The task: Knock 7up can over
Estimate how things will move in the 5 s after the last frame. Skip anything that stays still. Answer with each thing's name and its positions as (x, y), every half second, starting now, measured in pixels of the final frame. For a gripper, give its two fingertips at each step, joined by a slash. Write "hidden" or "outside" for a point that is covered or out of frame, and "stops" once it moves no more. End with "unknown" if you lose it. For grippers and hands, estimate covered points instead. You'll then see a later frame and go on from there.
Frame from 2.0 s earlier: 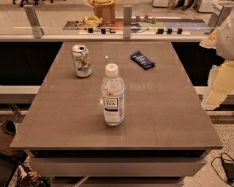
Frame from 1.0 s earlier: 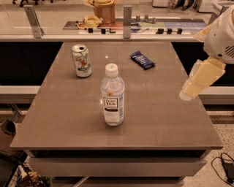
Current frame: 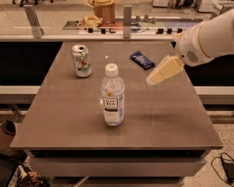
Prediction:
robot gripper with yellow fingers: (149, 81)/(174, 37) (136, 78)/(161, 39) (129, 76)/(152, 39) (123, 74)/(147, 39) (114, 73)/(138, 41) (102, 72)/(128, 43) (90, 72)/(118, 45) (81, 70)/(112, 43) (74, 70)/(105, 42) (70, 69)/(95, 44) (71, 62)/(84, 49)

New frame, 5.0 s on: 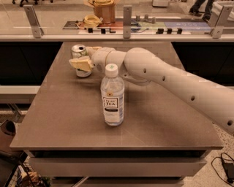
white and green 7up can: (81, 61) (80, 61) (81, 60) (84, 57) (88, 53) (93, 55) (100, 58) (100, 61) (95, 65) (89, 69) (85, 70)
robot gripper with yellow fingers: (71, 62)/(84, 49) (71, 61)/(82, 50) (72, 60)/(83, 48) (74, 57)/(86, 45) (78, 54)/(89, 41) (82, 56)/(92, 44) (89, 60)/(97, 47) (89, 64)/(96, 52) (84, 70)/(91, 58) (78, 75)/(86, 63) (75, 76)/(83, 64)

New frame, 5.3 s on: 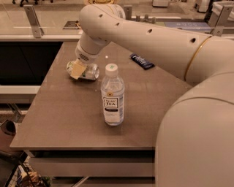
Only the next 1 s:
robot gripper with yellow fingers: (73, 77)/(80, 65) (73, 79)/(81, 62) (70, 85)/(83, 58)

